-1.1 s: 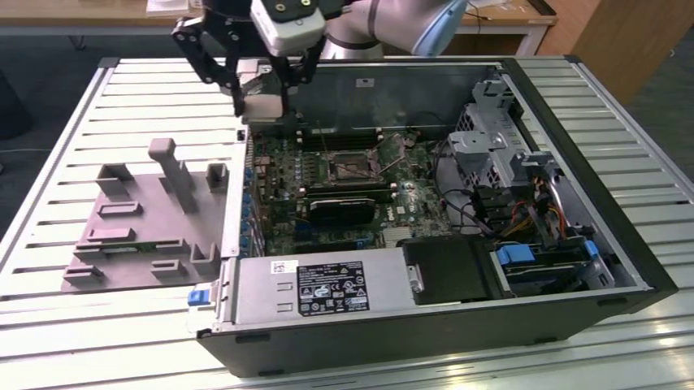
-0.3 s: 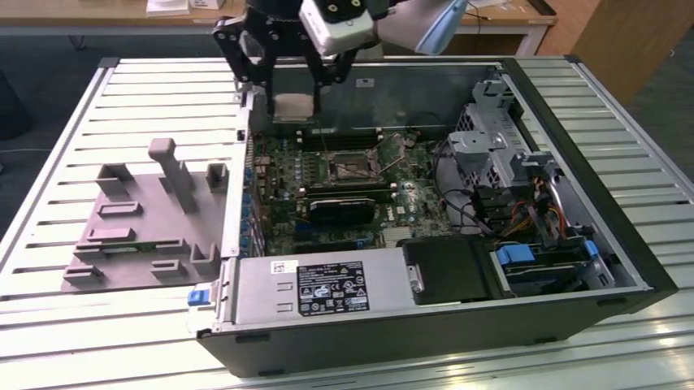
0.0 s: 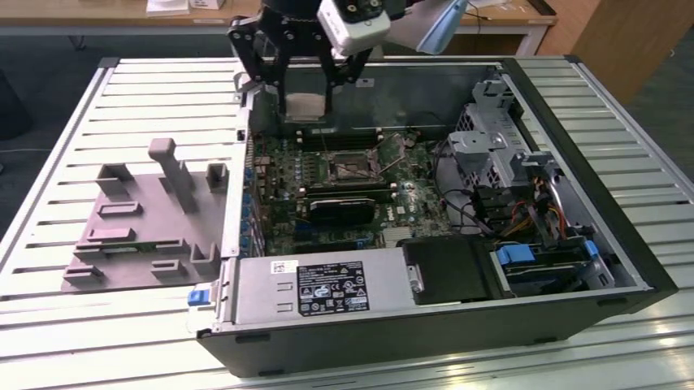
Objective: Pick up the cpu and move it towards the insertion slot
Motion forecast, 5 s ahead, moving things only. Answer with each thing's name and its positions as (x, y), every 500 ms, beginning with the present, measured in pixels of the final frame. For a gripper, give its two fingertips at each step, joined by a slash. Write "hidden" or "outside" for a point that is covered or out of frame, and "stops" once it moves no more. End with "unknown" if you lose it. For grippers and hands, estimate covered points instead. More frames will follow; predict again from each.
silver square CPU: (306, 105) (324, 105) (337, 105) (345, 104) (353, 105) (359, 103) (359, 101) (359, 98) (360, 96) (361, 93) (361, 90)
gripper: (329, 117)/(291, 116) (347, 116)/(310, 116) (364, 116)/(327, 115) (367, 116)/(330, 115) (376, 115)/(339, 117) (381, 113)/(344, 116) (381, 111)/(345, 113) (380, 107)/(345, 109) (380, 104)/(346, 106) (382, 103)/(348, 105) (381, 99)/(348, 101)

